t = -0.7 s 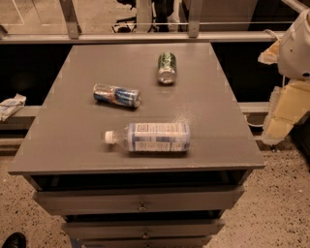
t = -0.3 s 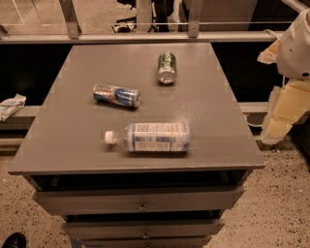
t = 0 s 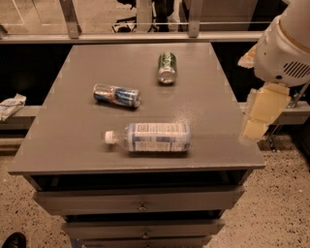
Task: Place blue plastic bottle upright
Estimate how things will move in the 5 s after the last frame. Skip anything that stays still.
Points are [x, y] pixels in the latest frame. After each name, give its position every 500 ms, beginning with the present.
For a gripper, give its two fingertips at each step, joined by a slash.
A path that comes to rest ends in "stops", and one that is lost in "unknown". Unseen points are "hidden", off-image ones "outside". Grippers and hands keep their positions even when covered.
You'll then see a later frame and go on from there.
clear plastic bottle with blue label: [149, 137] [149, 137] [149, 137] [149, 137] [149, 137] [149, 137] [150, 137] [155, 118] [160, 100] [164, 86] [165, 80]
robot gripper with yellow fingers: [246, 142]/[240, 63] [192, 151]/[193, 75] [159, 160]/[164, 88] [141, 168]/[148, 99] [133, 169]/[140, 105] [131, 166]/[136, 112] [132, 152]/[136, 125] [136, 129]/[140, 105] [140, 106]/[145, 84] [144, 88]/[150, 69] [151, 79]/[156, 62]

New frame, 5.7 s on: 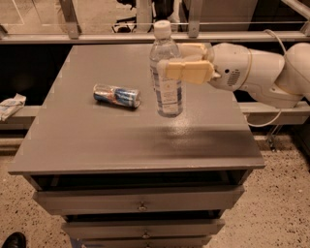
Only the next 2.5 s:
clear plastic bottle with blue label: [167, 72] [165, 83] [164, 92] [164, 97] [164, 99] [165, 100]
robot gripper with yellow fingers: [159, 68]/[164, 54] [159, 80]/[163, 67] [158, 89]/[163, 76] [160, 97]/[164, 80] [165, 109]/[170, 77] [170, 121]/[175, 74]

